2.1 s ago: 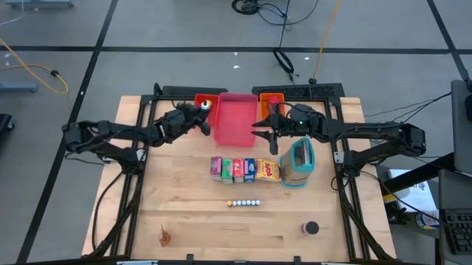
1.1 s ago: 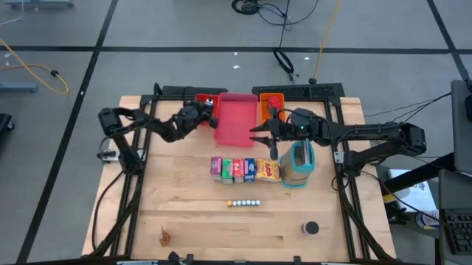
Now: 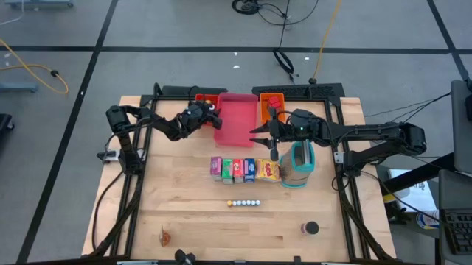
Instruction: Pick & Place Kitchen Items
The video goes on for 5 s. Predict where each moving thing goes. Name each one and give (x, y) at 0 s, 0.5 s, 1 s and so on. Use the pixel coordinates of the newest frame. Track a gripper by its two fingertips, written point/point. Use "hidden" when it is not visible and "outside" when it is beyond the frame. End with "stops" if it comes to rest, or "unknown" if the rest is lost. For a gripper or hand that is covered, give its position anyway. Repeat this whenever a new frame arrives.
robot's left gripper: (213, 104)/(221, 109) (215, 103)/(222, 110) (219, 119)/(224, 127) (221, 124)/(225, 133) stops
robot's right gripper: (250, 138)/(250, 132) (250, 140)/(250, 134) (254, 155)/(254, 149) (254, 163)/(254, 157) (260, 165)/(260, 159) (262, 168)/(261, 162) (261, 160)/(260, 154) (262, 161)/(261, 156) (262, 160)/(261, 154) (262, 163)/(261, 152) (263, 165)/(262, 154)

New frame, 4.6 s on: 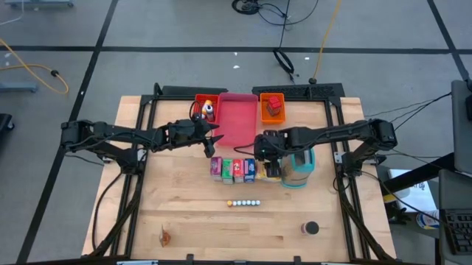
robot's right gripper: (262, 164)/(261, 153) (263, 165)/(262, 154) (263, 169)/(262, 158) (263, 172)/(262, 161) (264, 168)/(264, 165) (263, 166)/(263, 160) (262, 166)/(261, 158) (262, 170)/(261, 163) (260, 170)/(259, 163) (260, 167)/(260, 167) (261, 161)/(261, 161)

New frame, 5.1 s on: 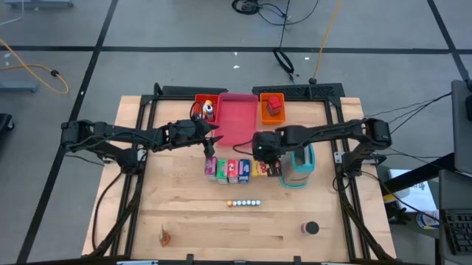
yellow food box: (263, 167) (259, 155) (250, 138) (242, 119) (240, 114) (243, 111) (242, 111) (239, 113) (237, 114) (233, 107) (228, 98)
robot's left gripper: (219, 127)/(223, 136) (219, 127)/(223, 136) (225, 126)/(228, 135) (226, 121)/(230, 130) (225, 117)/(229, 126) (237, 115)/(242, 124) (236, 113)/(242, 125) (231, 108)/(239, 117) (234, 111)/(236, 114) (231, 104)/(233, 106) (226, 95)/(228, 97)
robot's right gripper: (261, 159)/(261, 159) (259, 145)/(259, 145) (252, 131)/(252, 131) (248, 112)/(248, 112) (248, 108)/(248, 108) (250, 104)/(250, 104) (251, 104)/(251, 104) (244, 111)/(244, 111) (245, 112)/(245, 112) (248, 113)/(249, 109) (251, 113)/(253, 109)

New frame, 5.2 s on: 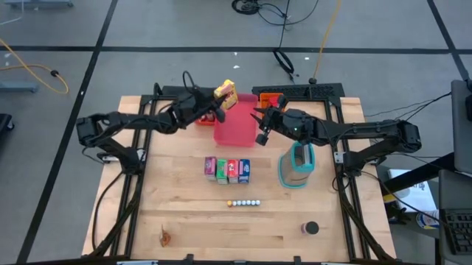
robot's left gripper: (224, 92)/(227, 94) (222, 88)/(225, 91) (229, 88)/(231, 91) (230, 90)/(231, 93) (229, 90)/(231, 93) (226, 86)/(231, 94) (224, 79)/(230, 88) (223, 98)/(228, 108) (223, 126)/(225, 137) (212, 148)/(217, 159) (201, 162)/(207, 173)

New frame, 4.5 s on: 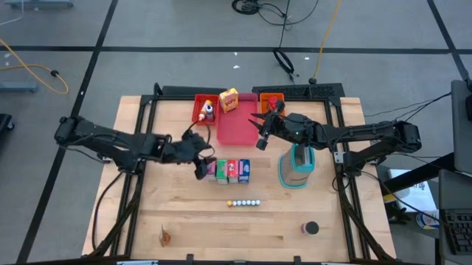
purple carton: (210, 169) (210, 169) (210, 169) (210, 169) (210, 168) (210, 165) (210, 162) stops
robot's left gripper: (212, 148)/(217, 159) (201, 162)/(207, 173) (200, 171)/(207, 182) (202, 172)/(209, 182) (203, 167)/(212, 176) (204, 164)/(212, 170) (208, 164)/(208, 164) (205, 165)/(207, 167) (202, 143)/(208, 152) (209, 136)/(209, 149) (204, 134)/(213, 141)

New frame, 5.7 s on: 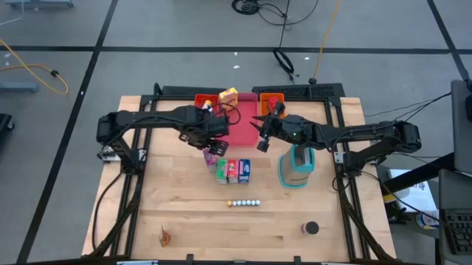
purple carton: (210, 159) (211, 159) (213, 159) (214, 156) (214, 153) (217, 141) (223, 122) (226, 112) stops
robot's left gripper: (202, 147)/(212, 151) (200, 151)/(210, 155) (203, 153)/(214, 157) (207, 155)/(213, 158) (210, 156)/(210, 156) (209, 140)/(209, 140) (222, 115)/(222, 115) (226, 110)/(226, 110) (223, 105)/(223, 106) (222, 105)/(223, 105) (218, 103)/(220, 104)

